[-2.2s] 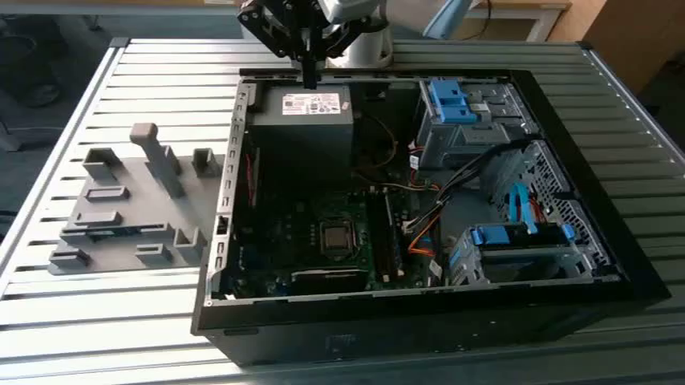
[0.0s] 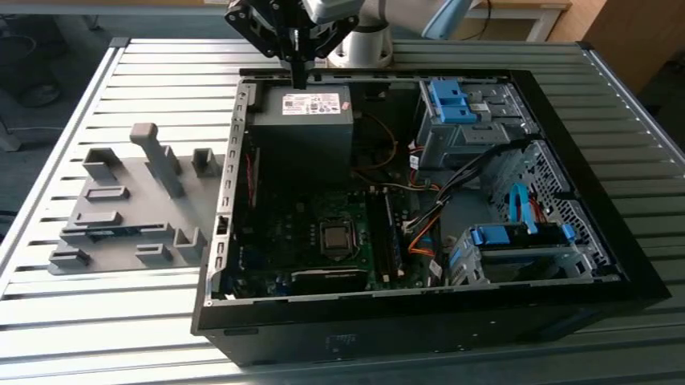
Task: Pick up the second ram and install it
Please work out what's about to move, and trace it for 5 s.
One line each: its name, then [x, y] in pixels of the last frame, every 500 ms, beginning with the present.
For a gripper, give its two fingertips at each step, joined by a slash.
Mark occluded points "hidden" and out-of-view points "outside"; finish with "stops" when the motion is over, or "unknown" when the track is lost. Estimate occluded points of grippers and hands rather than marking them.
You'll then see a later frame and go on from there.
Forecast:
gripper: [301, 90]/[300, 90] [297, 90]/[296, 90] [293, 90]/[293, 90] [291, 90]/[290, 90] [288, 90]/[288, 90] [286, 91]/[286, 91] [284, 91]/[284, 91] [283, 91]/[283, 91] stops

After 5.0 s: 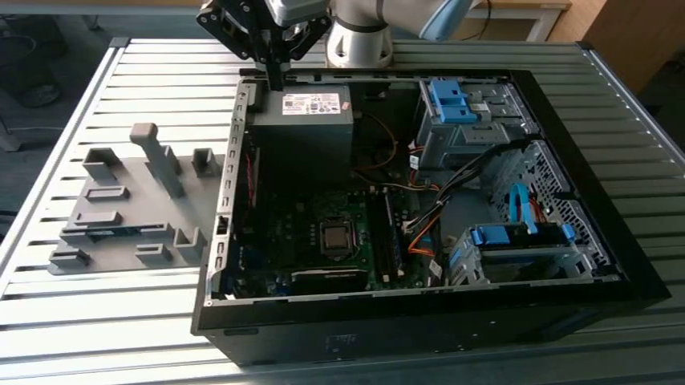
gripper: [278, 92]/[278, 92] [277, 92]/[276, 92] [274, 92]/[274, 92] [272, 93]/[272, 93] [270, 93]/[269, 93] [267, 93]/[267, 93] [265, 93]/[264, 93] [263, 94]/[262, 93] [261, 94]/[260, 94] [257, 94]/[257, 94] [254, 95]/[254, 95]

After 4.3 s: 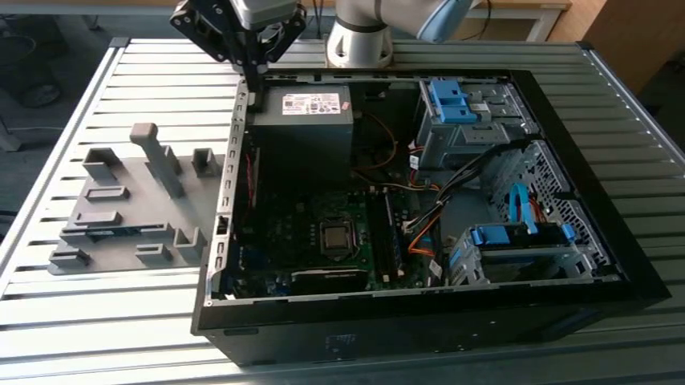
gripper: [259, 94]/[258, 94] [255, 94]/[255, 94] [253, 95]/[252, 95] [250, 95]/[250, 95] [247, 96]/[247, 96] [244, 96]/[243, 96] [241, 97]/[240, 97] [238, 97]/[237, 97] [233, 98]/[232, 98] [224, 98]/[223, 98] [215, 99]/[214, 99]

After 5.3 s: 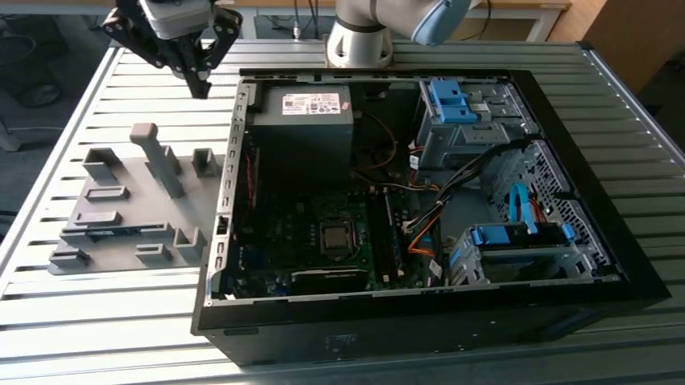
gripper: [208, 100]/[208, 100] [197, 105]/[197, 105] [188, 113]/[187, 113] [172, 117]/[171, 117] [157, 121]/[156, 121] [146, 126]/[145, 126] [135, 131]/[134, 131] [124, 137]/[123, 137] [110, 141]/[109, 141] [94, 143]/[93, 143] [83, 144]/[82, 144]

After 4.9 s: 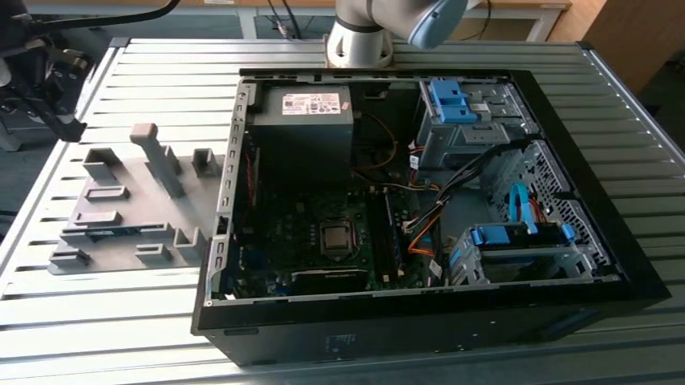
gripper: [85, 144]/[84, 144] [75, 145]/[74, 145] [68, 145]/[67, 145] stops

